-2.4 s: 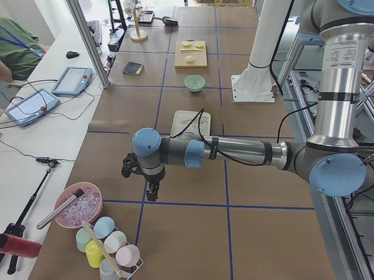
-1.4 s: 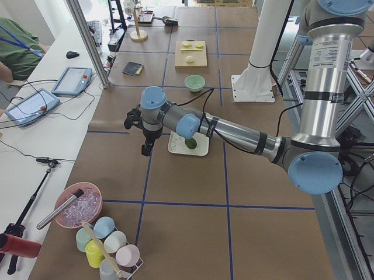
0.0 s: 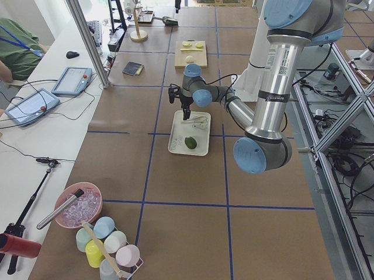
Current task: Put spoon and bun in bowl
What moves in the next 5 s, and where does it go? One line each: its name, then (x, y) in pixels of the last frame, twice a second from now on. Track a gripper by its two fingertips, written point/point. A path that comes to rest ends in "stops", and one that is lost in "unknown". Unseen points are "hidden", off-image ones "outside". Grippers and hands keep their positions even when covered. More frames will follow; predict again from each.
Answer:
white spoon: (193, 121) (193, 121) (193, 121) (193, 121) (193, 120) (189, 117) (185, 108) (182, 98) (179, 88) (180, 82) (184, 79)
robot's left gripper: (184, 120)/(183, 109) (188, 124)/(186, 114) (189, 125)/(188, 117) (190, 124)/(189, 118) (190, 122)/(190, 120) (187, 119)/(187, 117) (179, 111)/(179, 109) (176, 98)/(175, 96) (175, 91)/(175, 89) (178, 85)/(177, 83) (181, 82)/(180, 80)
robot's right gripper: (177, 11)/(179, 8) (178, 12)/(179, 9) (178, 14)/(180, 10) (178, 14)/(180, 11) (178, 16)/(180, 13) (180, 24)/(182, 20) (184, 37)/(185, 32) (187, 50)/(188, 44) (188, 57)/(189, 50) (190, 59)/(191, 53) (190, 60)/(191, 54)

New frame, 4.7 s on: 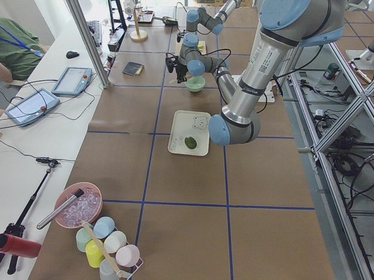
white spoon: (182, 80) (185, 79) (189, 78) (193, 79) (191, 83) stops
robot's left gripper: (179, 83)/(178, 81) (182, 81)/(181, 79) (186, 80)/(185, 78) (190, 80)/(190, 77) (182, 83)/(179, 76) (169, 89)/(167, 78) (154, 98)/(155, 86) (145, 109)/(148, 97) (134, 121)/(141, 110) (133, 148)/(142, 134) (142, 182)/(151, 164)
robot's right gripper: (190, 60)/(191, 53) (190, 59)/(190, 56) (186, 55)/(187, 53) (180, 49)/(181, 48) (179, 48)/(180, 47) (180, 53)/(181, 52) (189, 69)/(190, 67) (191, 77)/(193, 74) (187, 69)/(191, 65) (177, 45)/(180, 40) (173, 28)/(174, 22)

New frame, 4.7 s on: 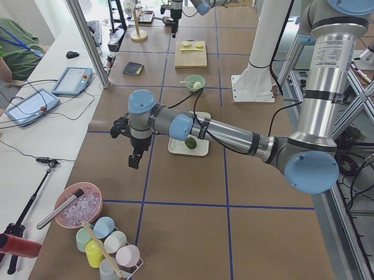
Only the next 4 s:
robot's left gripper: (136, 167)/(146, 151) (146, 189)/(154, 170) (149, 197)/(156, 178) (150, 199)/(156, 180) (153, 202)/(159, 182) (154, 203)/(160, 183) (154, 204)/(160, 184) (154, 206)/(159, 185) (157, 208)/(162, 187)
robot's right gripper: (174, 37)/(176, 31) (174, 20)/(174, 14) (178, 7)/(177, 3) (184, 0)/outside outside outside stops

